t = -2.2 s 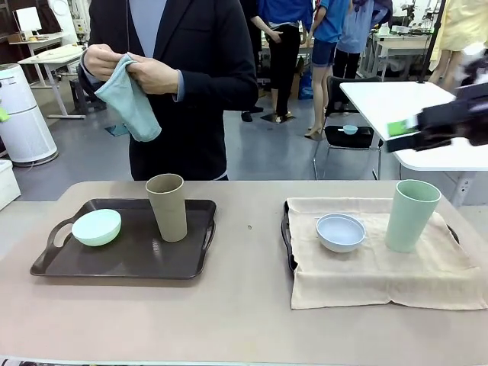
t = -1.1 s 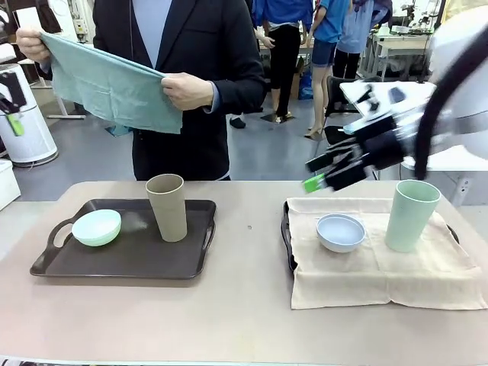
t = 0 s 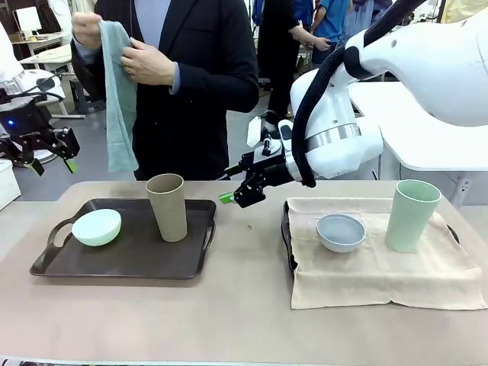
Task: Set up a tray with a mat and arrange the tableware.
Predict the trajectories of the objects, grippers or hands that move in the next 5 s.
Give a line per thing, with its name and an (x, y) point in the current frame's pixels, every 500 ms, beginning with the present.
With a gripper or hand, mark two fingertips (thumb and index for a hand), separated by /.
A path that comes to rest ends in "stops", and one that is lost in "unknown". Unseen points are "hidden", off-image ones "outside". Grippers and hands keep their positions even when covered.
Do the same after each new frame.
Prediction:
teal cloth mat: (119, 95) (137, 119) (124, 119) (129, 122) (130, 125) (132, 127) (134, 129) (135, 121) (128, 104) (131, 94) (135, 105)
light green bowl: (96, 227) (96, 227) (96, 227) (96, 227) (96, 227) (96, 227) (96, 227) (97, 227) (98, 228) (94, 224) (82, 194)
tall brown cup: (168, 207) (168, 207) (168, 207) (168, 207) (166, 208) (164, 208) (163, 208) (162, 208) (161, 208) (158, 201) (140, 172)
hand on the left: (101, 18)/(100, 23) (113, 40)/(111, 44) (99, 57)/(106, 73) (111, 46)/(108, 51) (116, 49)/(113, 55) (120, 53)/(118, 59) (123, 55)/(121, 62) (107, 47)/(108, 54) (55, 28)/(56, 34) (38, 26)/(40, 31) outside
hand on the right: (131, 40)/(123, 50) (129, 54)/(120, 60) (130, 61)/(122, 68) (130, 70)/(124, 78) (129, 66)/(122, 76) (128, 63)/(120, 73) (128, 60)/(120, 71) (134, 59)/(129, 67) (157, 47)/(155, 52) (175, 36)/(172, 40) outside
robot's left gripper: (72, 170)/(42, 173) (79, 180)/(52, 179) (86, 191)/(61, 188) (91, 199)/(68, 196) (91, 200)/(68, 196) (85, 216)/(63, 213) (87, 228)/(66, 224) (83, 231)/(80, 230) (85, 232)/(80, 231) (83, 226)/(82, 226) (74, 197)/(73, 197)
robot's right gripper: (227, 175)/(222, 200) (210, 197)/(205, 218) (201, 203)/(196, 223) (187, 203)/(181, 223) (186, 203)/(180, 223) (178, 205)/(171, 225) (169, 203)/(162, 224) (159, 215)/(157, 221) (157, 218)/(157, 222) (163, 209)/(159, 227) (156, 201)/(151, 220)

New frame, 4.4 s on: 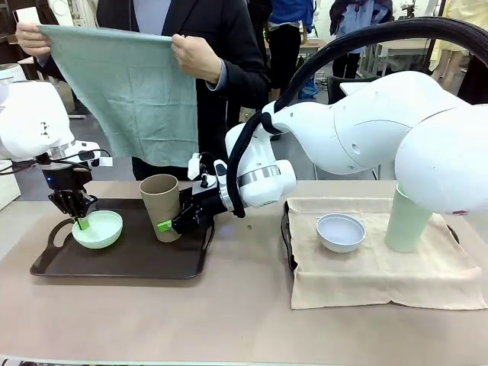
teal cloth mat: (130, 91) (134, 103) (139, 114) (136, 156) (127, 217) (122, 249) stops
light green bowl: (97, 230) (84, 200) (72, 171) (69, 161) (71, 164) (71, 165) stops
tall brown cup: (162, 207) (144, 178) (126, 148) (121, 136) (121, 141) (121, 142) (121, 142) (121, 142) (121, 142) (121, 142) (123, 146)
hand on the left: (38, 26)/(40, 31) outside outside outside (14, 243)/(15, 249) (30, 269)/(23, 278) (35, 219)/(38, 230) (55, 162)/(57, 175) (103, 149)/(107, 159) (104, 149)/(108, 159) outside
hand on the right: (175, 36)/(172, 40) outside outside outside (191, 243)/(188, 257) (191, 261)/(187, 273) (213, 219)/(210, 228) (237, 156)/(243, 164) outside outside (253, 180)/(258, 187)
robot's left gripper: (83, 228)/(82, 227) (78, 206)/(76, 206) (56, 166)/(55, 165) stops
robot's right gripper: (160, 214)/(158, 224) (160, 204)/(155, 223) (130, 165)/(124, 188) (128, 145)/(121, 170) stops

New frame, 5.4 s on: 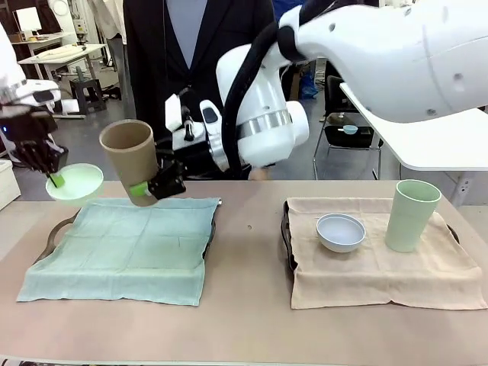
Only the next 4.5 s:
light green bowl: (75, 184) (83, 202) (91, 220) (96, 225) (101, 230) stops
tall brown cup: (132, 161) (143, 184) (155, 207) (159, 211) (164, 215) (166, 216) stops
hand on the left: outside outside (142, 172)/(138, 182) (139, 176)/(135, 185) (136, 179)/(133, 187) (137, 180)/(133, 188) (137, 181)/(133, 188) (144, 179)/(141, 186) (153, 176)/(149, 183) (159, 175)/(155, 181)
hand on the right: (249, 178)/(255, 187) outside outside outside outside outside outside outside outside (221, 163)/(226, 169)
robot's left gripper: (59, 185)/(57, 185) (67, 205)/(66, 205) (77, 220)/(75, 220) (83, 229)/(82, 229) (97, 224)/(74, 223) (92, 223)/(73, 222) (77, 213)/(52, 212) (37, 181)/(12, 178) (39, 186)/(15, 182) (40, 185)/(15, 182)
robot's right gripper: (135, 167)/(132, 192) (146, 194)/(143, 218) (156, 210)/(153, 231) (162, 212)/(158, 230) (164, 213)/(159, 234) (168, 212)/(161, 232) (190, 215)/(182, 234) (217, 181)/(204, 203) stops

